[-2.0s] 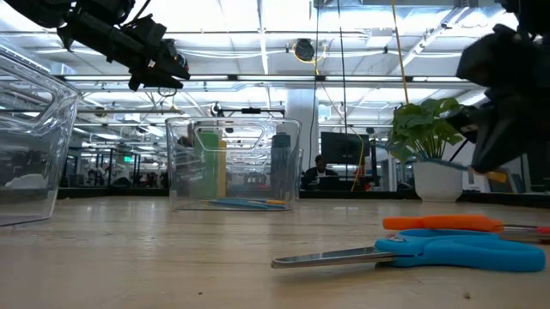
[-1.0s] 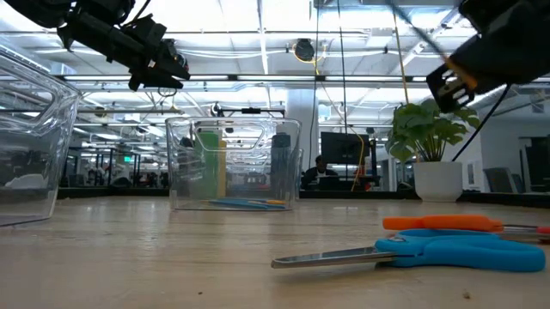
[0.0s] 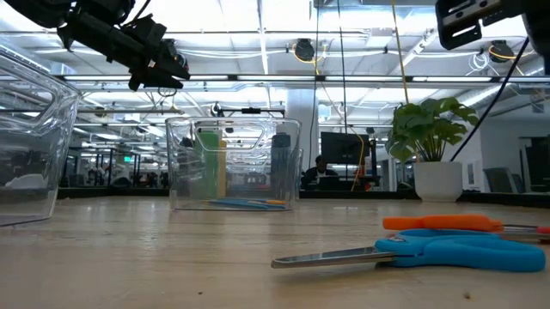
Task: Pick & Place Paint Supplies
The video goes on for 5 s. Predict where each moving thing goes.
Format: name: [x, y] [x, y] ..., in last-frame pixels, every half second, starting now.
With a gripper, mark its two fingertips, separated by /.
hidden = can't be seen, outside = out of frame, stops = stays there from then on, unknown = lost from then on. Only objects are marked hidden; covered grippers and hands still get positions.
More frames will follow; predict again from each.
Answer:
blue paintbrush with orange tip: hidden hidden hidden hidden [242, 95] [247, 105] [250, 108] [251, 122] [251, 153] [251, 184] [251, 203]
robot's right gripper: outside outside outside outside [261, 91]/[261, 91] [270, 117]/[270, 117] [273, 120]/[273, 120] [273, 120]/[273, 121] [271, 118]/[275, 123] [273, 80]/[278, 86] [446, 69]/[427, 76]

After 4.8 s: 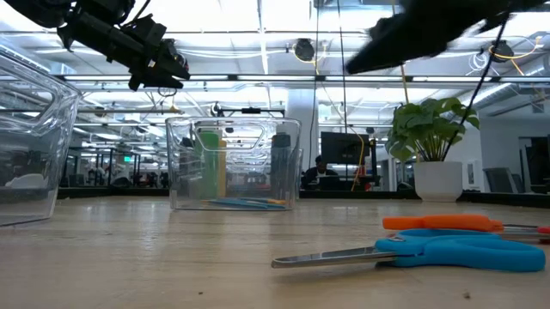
green scissors: hidden hidden hidden hidden hidden [519, 129] [423, 29] [373, 11] [346, 30] [320, 48] [310, 44]
robot's left gripper: [184, 84]/[190, 75] [184, 84]/[190, 75] [184, 84]/[190, 75] [184, 84]/[190, 75] [184, 84]/[190, 75] [184, 84]/[190, 75] [184, 84]/[190, 75] [205, 72]/[211, 55] [261, 12]/outside outside [258, 24]/outside
robot's right gripper: [349, 57]/[341, 63] outside outside outside outside outside [424, 13]/[424, 13] outside [349, 38]/[349, 38] [319, 60]/[319, 60] [302, 53]/[302, 53]

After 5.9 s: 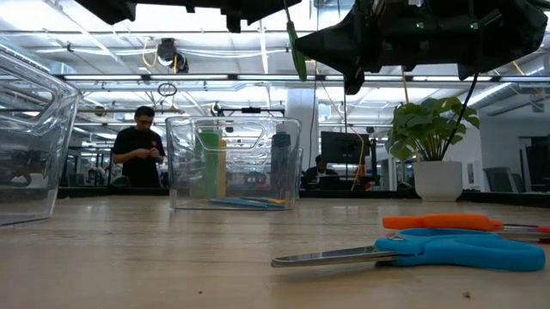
green scissors: [293, 38] [244, 28] [194, 18] [155, 10] hidden hidden hidden hidden hidden hidden hidden
robot's left gripper: outside outside outside outside outside outside [9, 32]/outside outside outside stops
robot's right gripper: [299, 44]/[299, 44] [299, 42]/[299, 42] [301, 45]/[301, 53] [311, 27]/[304, 50] [311, 30]/[304, 51] [311, 31]/[304, 53] [399, 51]/[378, 71] outside/[523, 170] outside outside outside/[541, 223]

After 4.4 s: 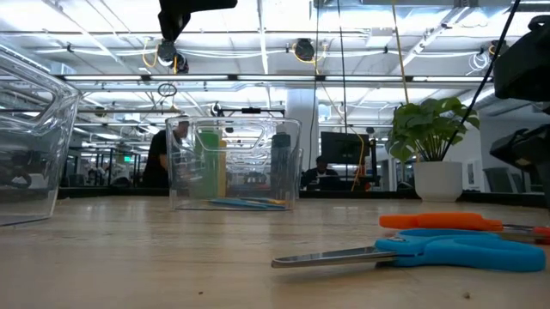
red scissors: [543, 234] [547, 242] hidden hidden [407, 69] [334, 71] [327, 71] [326, 73] [308, 37] hidden hidden
robot's left gripper: outside [234, 0]/outside [234, 0]/outside [233, 0]/outside [272, 36]/outside [287, 61]/[305, 15] [291, 60]/[302, 32] [296, 50]/[299, 41] [288, 39]/[288, 38] outside outside
robot's right gripper: outside outside/[540, 222] outside [538, 146]/[537, 146] [390, 65]/[390, 65] [351, 79]/[351, 79] [348, 77]/[348, 77] [348, 76]/[348, 76] [350, 60]/[351, 61] [370, 24]/[371, 32] [370, 24]/[371, 32]

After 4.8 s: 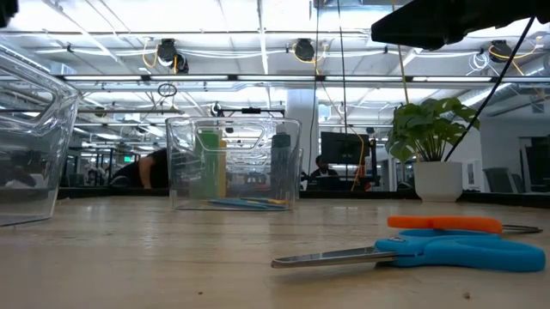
red scissors: hidden [3, 94] [3, 173] [3, 207] [3, 211] stops
orange scissors: [463, 225] [463, 225] [463, 225] [463, 225] [463, 225] [464, 225] [463, 225] [452, 200] [415, 88] [381, 24] [377, 21]
robot's right gripper: [370, 24]/[371, 32] [370, 24]/[371, 32] [370, 24]/[371, 32] [372, 30]/[372, 38] [396, 70]/[379, 85] [404, 193]/[379, 189] [420, 228]/[402, 222] [411, 221]/[411, 221] [364, 54]/[363, 54] [362, 2]/[362, 2] [355, 12]/[355, 12]

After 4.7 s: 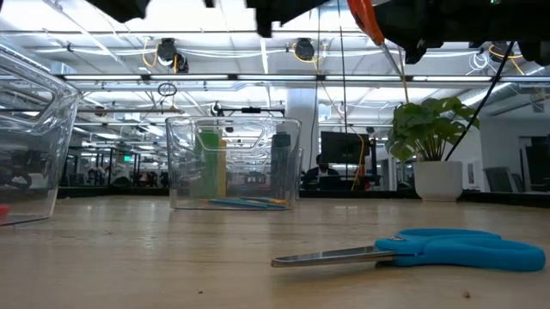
orange scissors: [372, 26] [380, 18] [387, 10] [391, 5] [377, 13] [374, 16] hidden hidden hidden hidden hidden
robot's right gripper: [356, 15]/[356, 15] [355, 10]/[355, 10] outside outside [354, 4]/[354, 4] [354, 3]/[354, 3] outside/[360, 5] outside/[362, 12] outside/[362, 13] outside/[361, 13] outside/[370, 11]

